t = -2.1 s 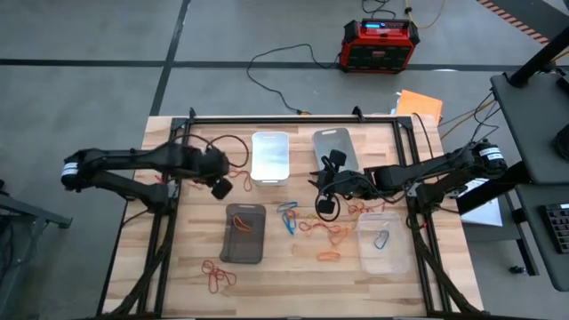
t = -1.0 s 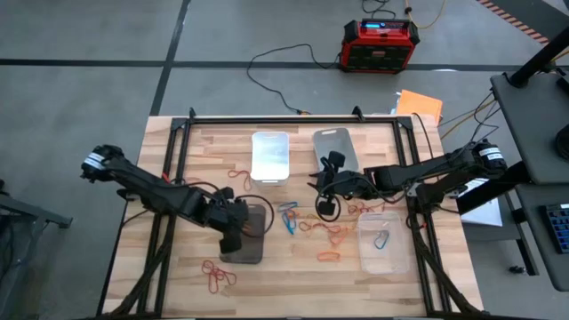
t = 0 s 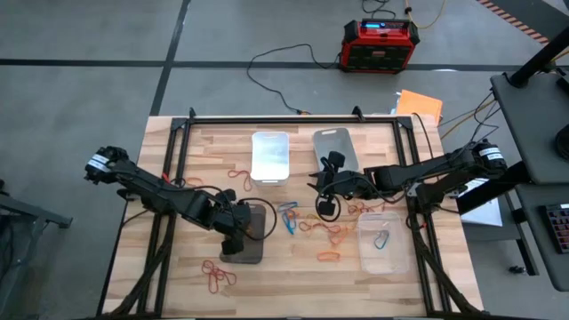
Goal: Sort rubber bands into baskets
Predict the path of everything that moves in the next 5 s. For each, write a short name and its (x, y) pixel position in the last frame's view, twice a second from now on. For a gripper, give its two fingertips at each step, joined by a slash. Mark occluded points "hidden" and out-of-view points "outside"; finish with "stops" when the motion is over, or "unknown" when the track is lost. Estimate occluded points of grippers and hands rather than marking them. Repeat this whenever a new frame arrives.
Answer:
robot's left gripper: (243, 224)/(243, 224) (243, 223)/(243, 225) (242, 220)/(244, 226) (241, 217)/(242, 224) (235, 199)/(236, 206) (231, 185)/(232, 192) (236, 176)/(237, 183) stops
robot's right gripper: (308, 183)/(309, 176) (308, 183)/(309, 176) (308, 184)/(309, 176) (308, 184)/(309, 176) (307, 184)/(309, 176) (305, 182)/(308, 174) (292, 187)/(294, 180) (296, 209)/(296, 202) (297, 207)/(297, 200) (294, 208)/(294, 202) (293, 205)/(293, 205)

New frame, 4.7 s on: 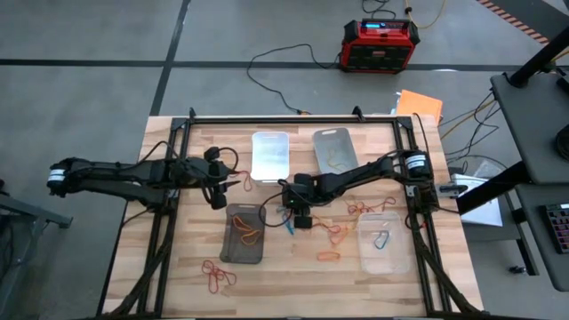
blue rubber band: (287, 206) (287, 207) (300, 202) (318, 200) hidden hidden hidden hidden hidden hidden hidden
robot's left gripper: (239, 174)/(240, 181) (239, 174)/(240, 181) (248, 181)/(248, 188) (257, 188)/(257, 195) (264, 193)/(264, 200) (264, 194)/(263, 202) (264, 194)/(263, 202) (264, 194)/(263, 202) (264, 195)/(263, 202) stops
robot's right gripper: (294, 208)/(294, 203) (294, 204)/(294, 204) (302, 198)/(302, 198) (331, 201)/(331, 200) (351, 207)/(351, 207) (370, 222)/(370, 222) (377, 231)/(378, 230) (376, 234)/(380, 228) (376, 236)/(382, 229) (351, 221)/(355, 215) (333, 215)/(336, 207)

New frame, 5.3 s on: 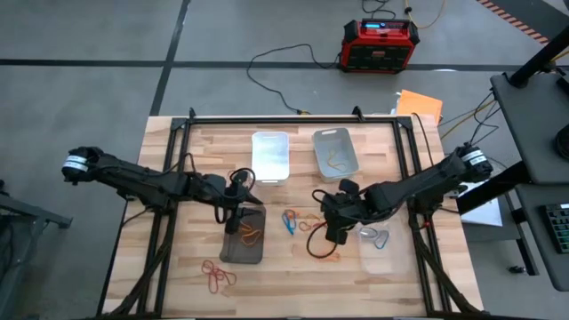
yellow rubber band: (311, 222) (311, 222) (311, 222) (311, 222) (311, 222) (311, 222) (311, 222) (311, 222) (311, 222) (314, 217) (319, 208)
robot's left gripper: (263, 205)/(262, 212) (268, 209)/(267, 216) (259, 208)/(259, 215) (253, 203)/(252, 210) (251, 187)/(250, 194) (251, 169)/(251, 176) (253, 158)/(253, 165) stops
robot's right gripper: (327, 217)/(329, 208) (312, 223)/(313, 213) (311, 222)/(312, 213) (325, 222)/(326, 214) (326, 216)/(327, 208) (337, 214)/(341, 207) (326, 217)/(327, 211) (325, 223)/(326, 216) (326, 220)/(326, 220) (322, 210)/(322, 210) (322, 192)/(322, 192)

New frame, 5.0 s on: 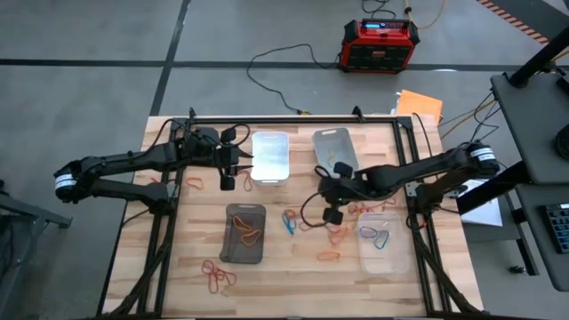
yellow rubber band: (318, 209) (323, 191) (333, 166) (333, 161) (334, 160) (334, 160) hidden hidden hidden hidden hidden
robot's left gripper: (253, 158)/(253, 166) (253, 158)/(253, 165) (253, 159)/(253, 165) (251, 160)/(252, 167) (251, 161)/(251, 168) (246, 168)/(246, 174) (230, 204)/(230, 210) (200, 247)/(199, 254) (203, 262)/(203, 269) stops
robot's right gripper: (322, 194)/(322, 194) (321, 166)/(321, 166) (333, 137)/(333, 137) (333, 137)/(333, 137) (334, 141)/(337, 138) (325, 152)/(329, 146) (317, 164)/(318, 159) (313, 167)/(315, 161) (307, 164)/(309, 158) stops

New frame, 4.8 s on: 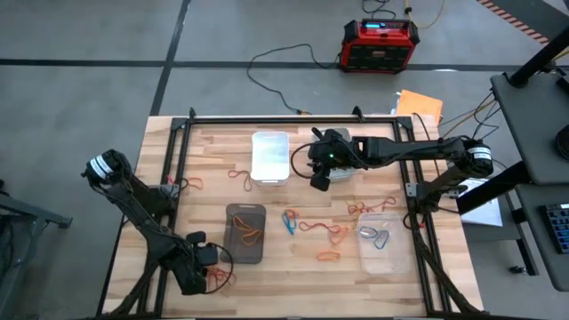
red rubber band: (212, 270) (212, 270) (213, 260) (213, 234) (215, 193) (219, 152) (253, 142) (273, 146) (274, 152) (273, 156) (273, 156)
robot's left gripper: (208, 264)/(208, 271) (206, 266)/(206, 267) (205, 267)/(205, 267) (198, 234)/(198, 234) (209, 193)/(209, 193) (205, 138)/(205, 138) (242, 131)/(242, 131) (266, 133)/(266, 133) (265, 135)/(265, 135) (256, 131)/(258, 140) (226, 156)/(229, 164)

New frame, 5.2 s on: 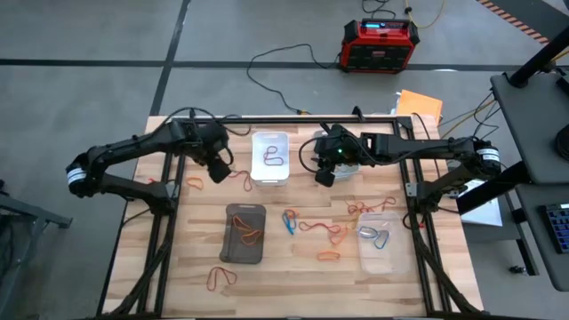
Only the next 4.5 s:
robot's left gripper: (215, 160)/(220, 167) (195, 183)/(201, 187) (200, 184)/(205, 187) (205, 186)/(205, 186) (208, 178)/(208, 178) (202, 183)/(204, 184) (203, 183)/(207, 185) (205, 185)/(205, 185) (211, 179)/(211, 179) (225, 181)/(225, 181)

